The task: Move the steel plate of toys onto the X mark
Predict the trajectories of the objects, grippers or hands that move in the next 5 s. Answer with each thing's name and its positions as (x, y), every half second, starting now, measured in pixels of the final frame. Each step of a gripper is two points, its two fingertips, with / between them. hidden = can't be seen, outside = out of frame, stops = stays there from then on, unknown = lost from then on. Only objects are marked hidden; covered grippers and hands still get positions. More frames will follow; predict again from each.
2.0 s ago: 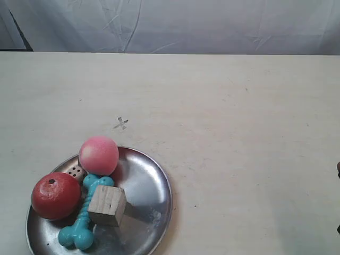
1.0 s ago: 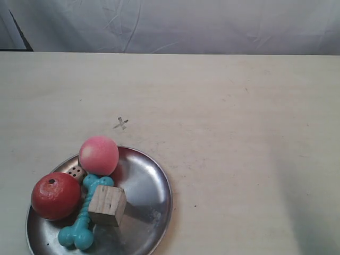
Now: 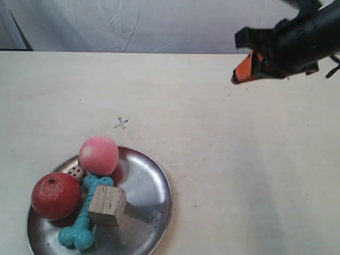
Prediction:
round steel plate: (99, 206) (99, 206) (99, 206) (99, 206) (99, 206) (99, 207) (99, 207) (98, 207) (101, 203) (105, 198) (105, 193)
red toy fruit: (56, 196) (56, 196) (57, 196) (60, 194) (62, 192) (65, 190) (68, 189) (71, 187) (76, 181) (82, 173) (83, 167)
pink toy peach: (99, 156) (99, 156) (99, 156) (101, 156) (104, 156) (109, 156) (120, 157) (119, 157) (121, 152) (125, 144) (133, 142)
teal toy bone: (86, 211) (86, 211) (86, 211) (86, 211) (87, 211) (87, 210) (88, 210) (91, 210) (95, 204) (102, 196) (102, 190)
wooden cube: (107, 206) (107, 206) (107, 206) (107, 206) (108, 206) (108, 207) (109, 208) (110, 209) (114, 205) (120, 197) (121, 192)
small wooden die: (76, 175) (76, 175) (76, 175) (78, 173) (81, 171) (83, 170) (85, 169) (88, 168) (92, 163) (98, 155) (100, 150)
robot's left gripper: outside outside (10, 220)/(34, 211) (10, 216)/(34, 208) (13, 219)/(36, 211) (25, 215)/(47, 208) (32, 210)/(53, 202) (33, 209)/(54, 201) (39, 208)/(51, 205) (52, 190)/(56, 189) (56, 186)/(59, 186)
robot's right gripper: (236, 78)/(236, 78) (195, 147)/(215, 148) (183, 152)/(203, 151) (180, 182)/(201, 187) (157, 190)/(179, 193) (172, 209)/(194, 214) (157, 208)/(179, 214) (148, 207)/(169, 214) (157, 207)/(167, 210) (163, 203)/(167, 205) (162, 204)/(165, 205)

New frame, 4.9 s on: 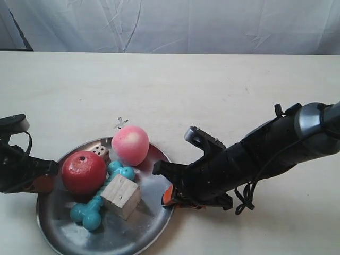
round steel plate: (106, 197) (100, 177) (118, 125) (120, 121) (121, 119) (120, 121) (116, 123) stops
red toy fruit: (84, 173) (81, 147) (97, 108) (99, 104) (100, 102) (98, 103) (95, 103) (97, 102) (98, 101) stops
pink toy peach: (130, 145) (146, 131) (153, 103) (154, 101) (154, 100) (151, 101) (149, 104) (149, 107) (149, 109) stops
teal toy bone: (103, 195) (98, 172) (114, 124) (116, 120) (117, 118) (115, 120) (111, 121) stops
wooden cube: (121, 197) (118, 175) (130, 125) (131, 121) (133, 119) (132, 121) (127, 122) (125, 123) stops
small wooden die: (100, 154) (99, 132) (108, 93) (110, 91) (112, 91) (115, 92) (118, 93) (122, 93) (125, 93) stops
robot's left gripper: (54, 189)/(58, 189) (45, 165)/(47, 165) (70, 126)/(73, 126) (73, 116)/(76, 116) (74, 118)/(82, 118) (65, 114)/(79, 113) (55, 108)/(70, 108) (31, 47)/(32, 47) outside outside outside
robot's right gripper: (162, 203)/(165, 205) (157, 191)/(162, 193) (164, 128)/(166, 129) (163, 120)/(167, 122) (161, 124)/(175, 127) (158, 125)/(173, 129) (170, 118)/(184, 123) (207, 62)/(208, 62) (273, 68)/(273, 68) (282, 115)/(283, 115) outside

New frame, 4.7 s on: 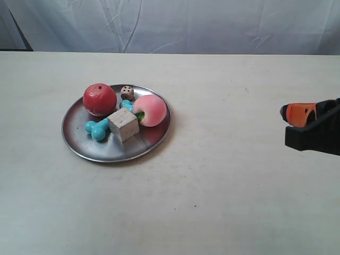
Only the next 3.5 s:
robot's right gripper: (286, 112)/(287, 111) outside outside stops

